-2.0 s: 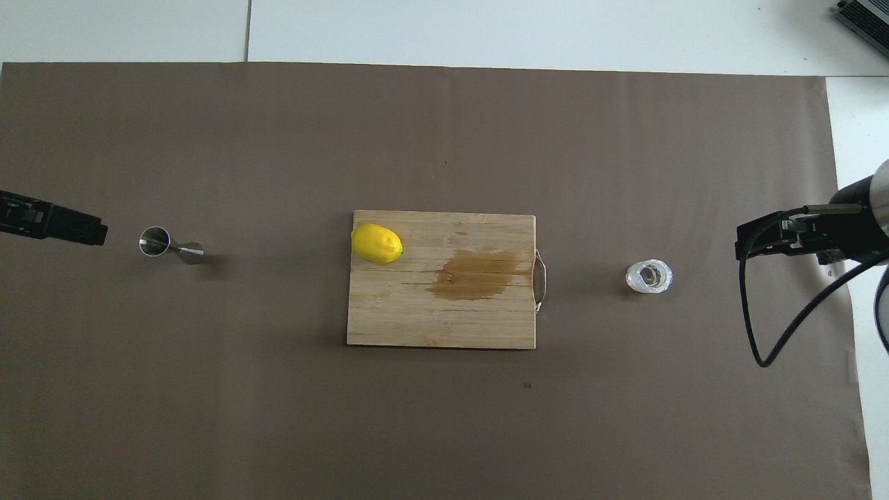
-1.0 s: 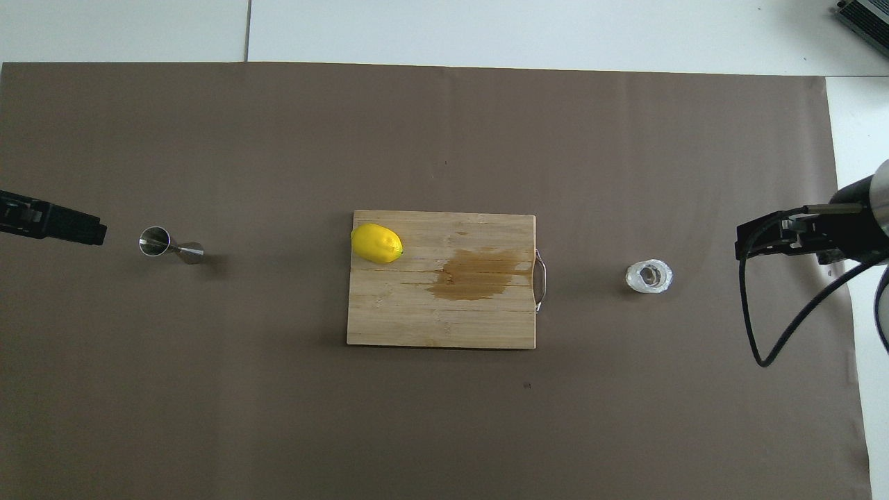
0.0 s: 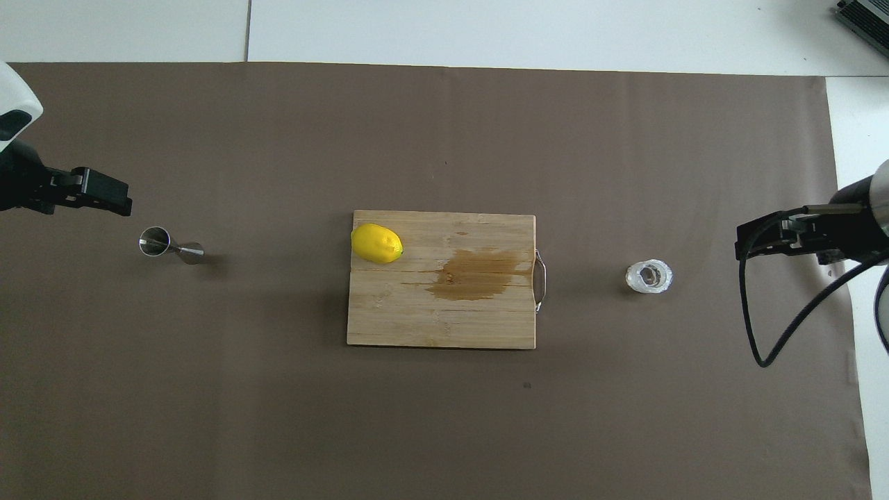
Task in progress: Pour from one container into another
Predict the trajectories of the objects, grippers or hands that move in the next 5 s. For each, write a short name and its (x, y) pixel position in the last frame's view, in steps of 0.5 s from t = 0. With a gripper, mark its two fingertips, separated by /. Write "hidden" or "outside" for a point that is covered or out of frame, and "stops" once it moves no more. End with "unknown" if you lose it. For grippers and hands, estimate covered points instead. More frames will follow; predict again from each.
robot's left gripper: (116, 203)/(41, 202) (69, 200)/(7, 217) (51, 219)/(6, 251) (86, 219)/(54, 265) (102, 221)/(88, 273) (120, 231)/(116, 284) (131, 228)/(131, 280) (138, 227)/(140, 279) (145, 220)/(149, 271) (147, 217)/(151, 268) (155, 218)/(160, 271)

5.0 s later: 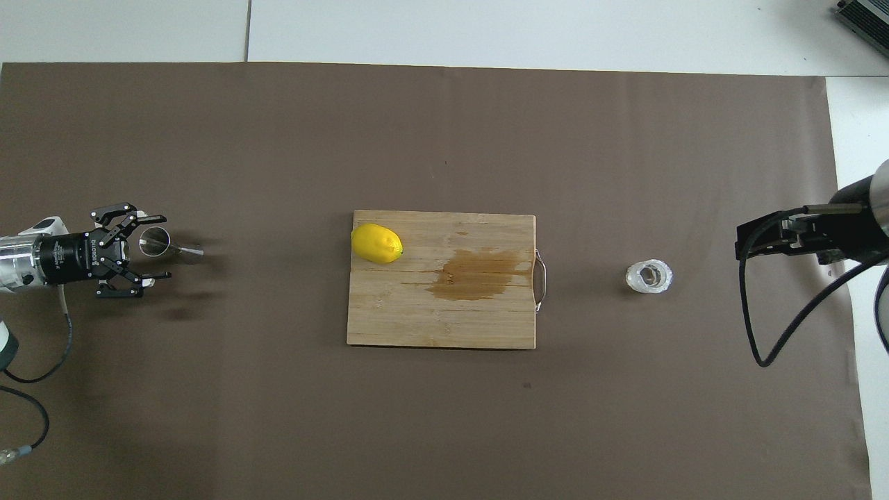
steel jigger: (171, 246) (171, 246) (171, 247) (171, 247) (172, 245) (177, 237) (191, 227) (240, 222) (314, 223) (381, 233) (424, 249)
robot's left gripper: (155, 218)/(160, 271) (156, 219)/(160, 270) (163, 227)/(165, 261) (164, 231)/(167, 256) (164, 229)/(166, 254) (166, 222)/(168, 248) (182, 205)/(184, 232) (233, 201)/(236, 229) (312, 199)/(319, 227) (378, 203)/(389, 230) (427, 226)/(441, 251)

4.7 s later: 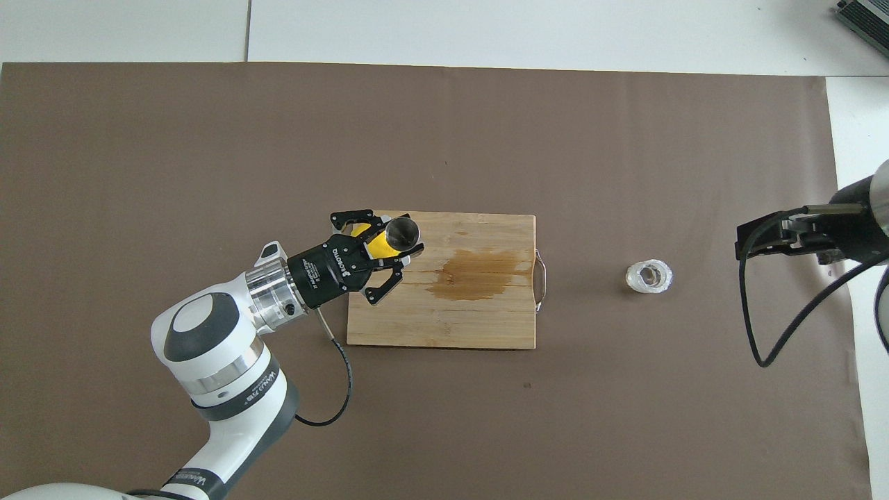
steel jigger: (404, 239) (440, 257) (455, 269) (461, 276) stops
robot's left gripper: (407, 216)/(420, 241) (439, 235)/(453, 259) (454, 248)/(467, 271) (459, 256)/(472, 279) (462, 260)/(475, 283) (462, 261)/(474, 283) (447, 251)/(474, 298) (434, 246)/(461, 292) (422, 247)/(443, 297) (396, 243)/(410, 296) (350, 237)/(354, 291)

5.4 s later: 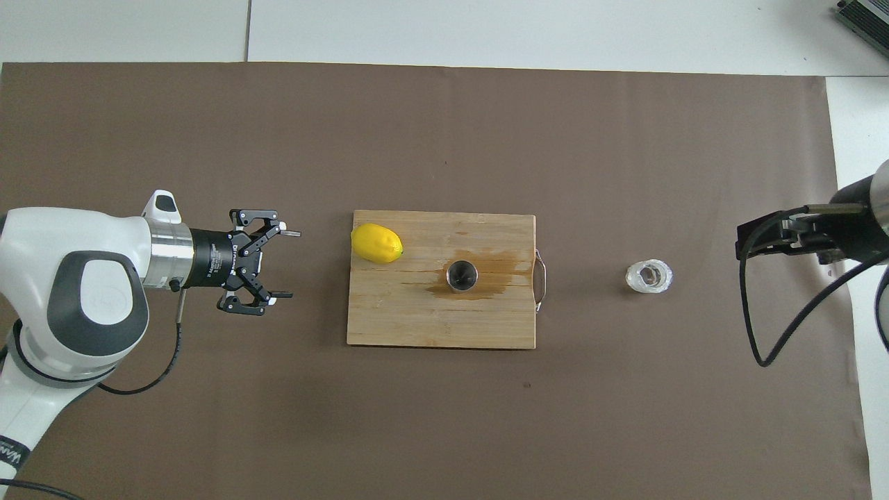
robot's left gripper: (291, 233)/(285, 289) (217, 211)/(195, 269) (174, 190)/(137, 245) (126, 165)/(71, 210) (99, 169)/(29, 190) (102, 180)/(25, 179) (107, 207)/(27, 203) (101, 230)/(17, 222) (102, 230)/(19, 223) (96, 232)/(14, 222) (90, 233)/(7, 222)
robot's right gripper: (816, 255)/(740, 251) (816, 255)/(739, 251) (799, 251)/(727, 256) (777, 247)/(719, 277) (736, 244)/(701, 290) (689, 245)/(673, 295) (670, 249)/(660, 296) (660, 251)/(653, 298) (653, 258)/(649, 304) (648, 260)/(644, 306) (646, 260)/(642, 306)

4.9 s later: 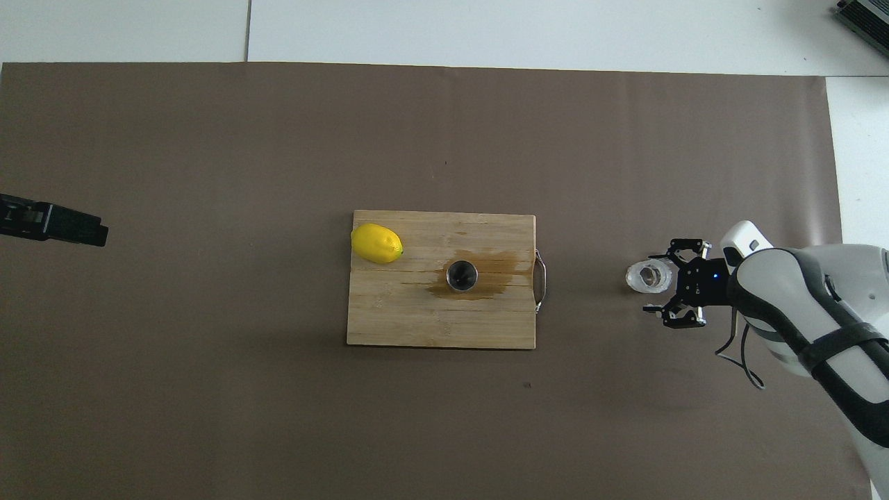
small clear glass: (649, 276) (649, 276) (647, 279) (642, 279) (625, 271) (595, 256) (562, 246) (527, 246) (504, 255) (491, 258) hidden
robot's right gripper: (646, 260)/(642, 306) (645, 261)/(640, 307) (640, 266)/(637, 300) (636, 270)/(633, 294) (621, 258)/(619, 283) (590, 241)/(587, 267) (560, 233)/(555, 260) (532, 234)/(527, 263) (515, 242)/(513, 271) (504, 240)/(505, 269) (498, 244)/(504, 272)

